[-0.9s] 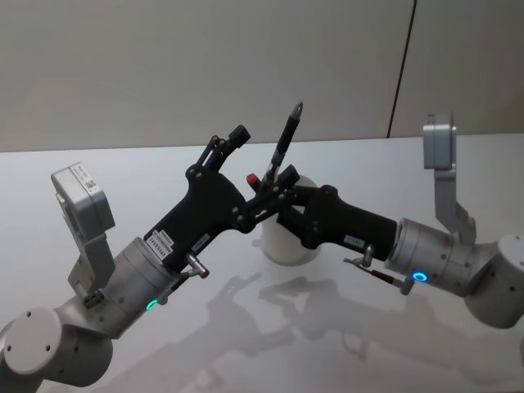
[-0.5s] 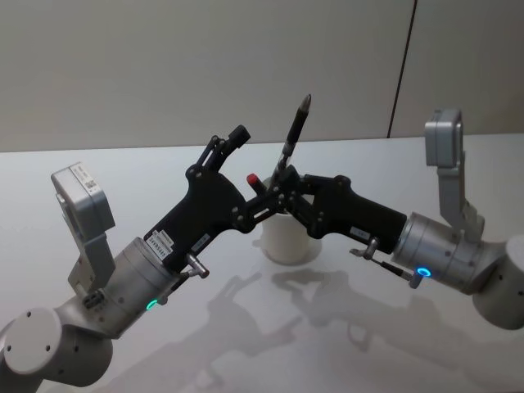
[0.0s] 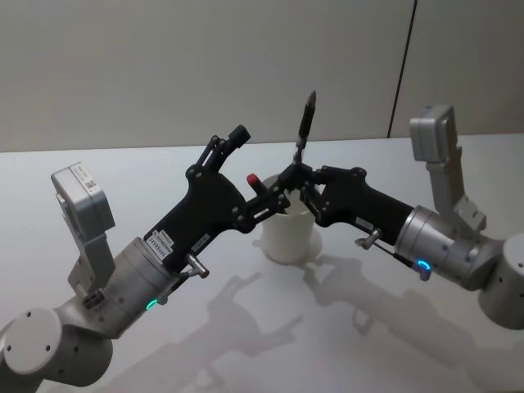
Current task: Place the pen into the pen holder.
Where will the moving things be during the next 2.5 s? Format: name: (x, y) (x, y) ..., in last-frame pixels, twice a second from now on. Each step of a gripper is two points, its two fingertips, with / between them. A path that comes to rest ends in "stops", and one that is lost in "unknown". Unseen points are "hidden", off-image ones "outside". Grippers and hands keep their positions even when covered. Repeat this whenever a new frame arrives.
black pen: (302, 143) (308, 151) (295, 176) (284, 196) stops
robot's right gripper: (292, 177)/(297, 173) (301, 175)/(309, 169) (289, 178)/(314, 159) (280, 182)/(319, 152) stops

